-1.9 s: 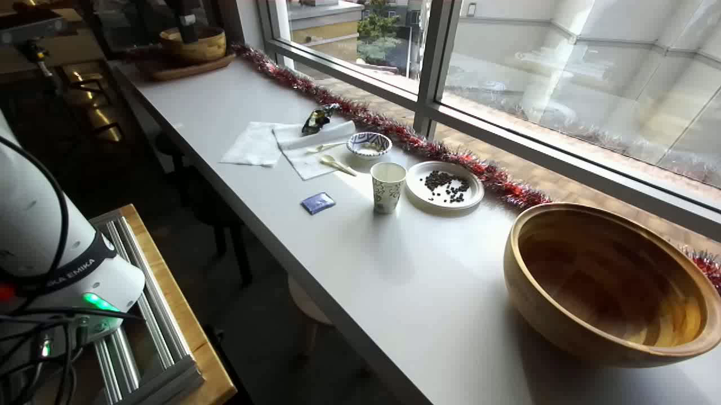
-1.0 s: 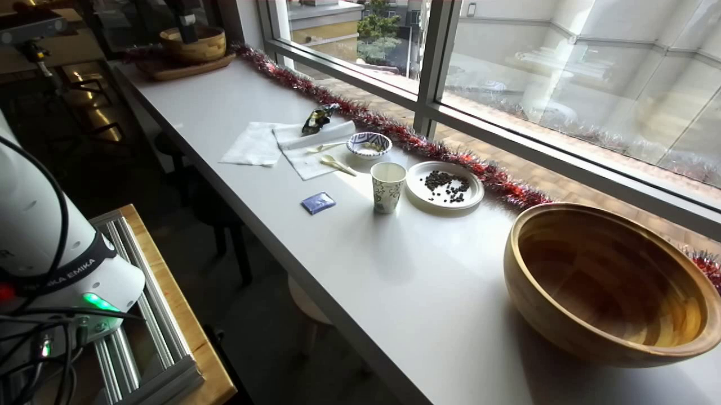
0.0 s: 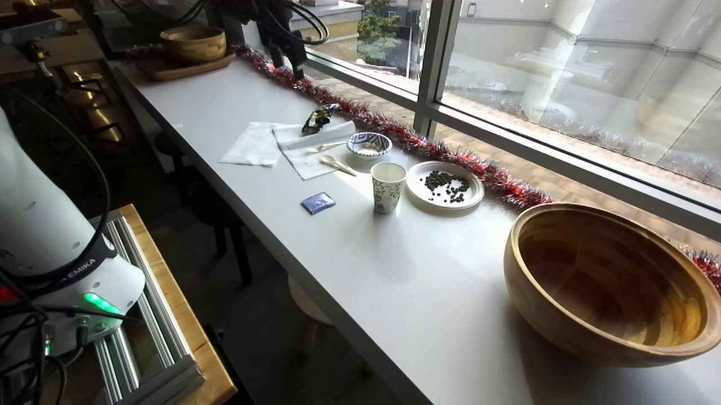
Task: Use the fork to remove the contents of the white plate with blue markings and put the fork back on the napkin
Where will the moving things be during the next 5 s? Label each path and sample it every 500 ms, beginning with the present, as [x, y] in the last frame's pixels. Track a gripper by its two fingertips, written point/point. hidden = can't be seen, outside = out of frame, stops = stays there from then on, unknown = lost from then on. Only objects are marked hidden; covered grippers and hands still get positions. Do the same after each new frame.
gripper: [300, 79]/[280, 67] [324, 93]/[308, 82] [321, 110]/[308, 101] [320, 112]/[307, 103] [328, 119]/[314, 106] [322, 138]/[313, 124] [323, 138]/[314, 125] [324, 145]/[315, 131] [327, 150]/[319, 136] [327, 150]/[322, 142] [325, 148]/[324, 146]

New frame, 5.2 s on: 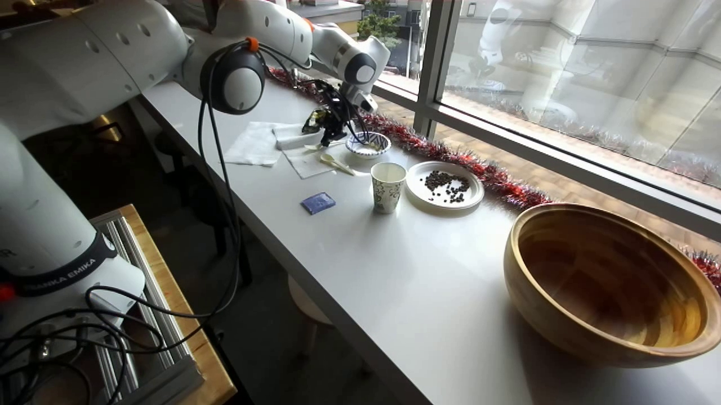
cream plastic fork: [323, 146] [328, 120] [348, 105] [370, 92] [381, 78] [382, 73] [374, 96] [375, 102] [373, 112] [373, 117] [371, 126]
gripper: [325, 147]/[324, 145] [329, 121]/[329, 120] [356, 100]/[356, 98] [376, 90]/[375, 88] [384, 72]/[383, 71] [384, 66]/[384, 65] [375, 90]/[375, 89] [378, 97]/[378, 97] [372, 109]/[371, 107] [372, 113]/[372, 111] [371, 121]/[370, 120]

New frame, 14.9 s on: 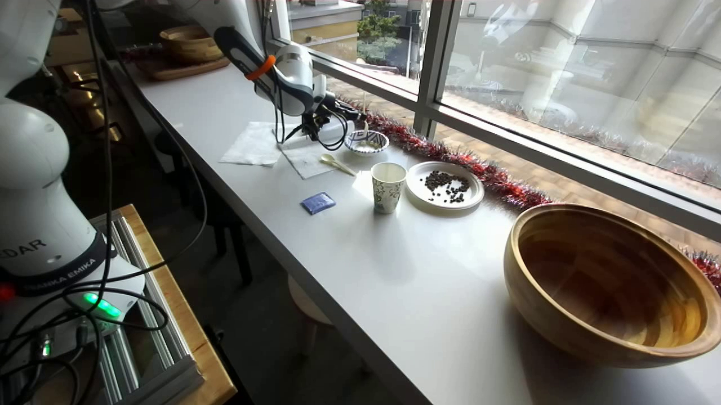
cream plastic fork: [366, 125] [365, 128] [365, 129] [365, 129] [365, 129] [365, 129] [365, 122] [365, 113] [356, 112] [345, 113] [335, 114]
gripper: [364, 117]/[363, 116] [364, 122]/[363, 120] [364, 122]/[362, 121] [364, 123]/[362, 121] [364, 123]/[362, 122] [364, 123]/[363, 122] [367, 121]/[366, 120] [366, 111]/[365, 110] [355, 99]/[353, 98] [339, 115]/[337, 113] [338, 117]/[336, 115]

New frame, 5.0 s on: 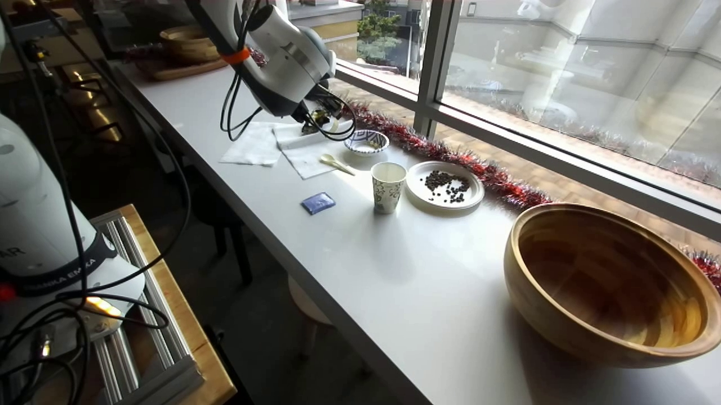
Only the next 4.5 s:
cream plastic fork: [335, 114] [329, 113] [323, 112] [318, 112] [316, 116] [313, 128] [316, 136] [317, 144] [318, 147] [319, 150]
gripper: [338, 117]/[336, 115] [327, 136]/[325, 134] [318, 131]/[317, 129] [327, 108]/[325, 106] [324, 114]/[322, 112] [319, 128]/[317, 126] [321, 137]/[319, 135] [321, 144]/[319, 142] [322, 148]/[320, 146] [328, 146]/[320, 137]

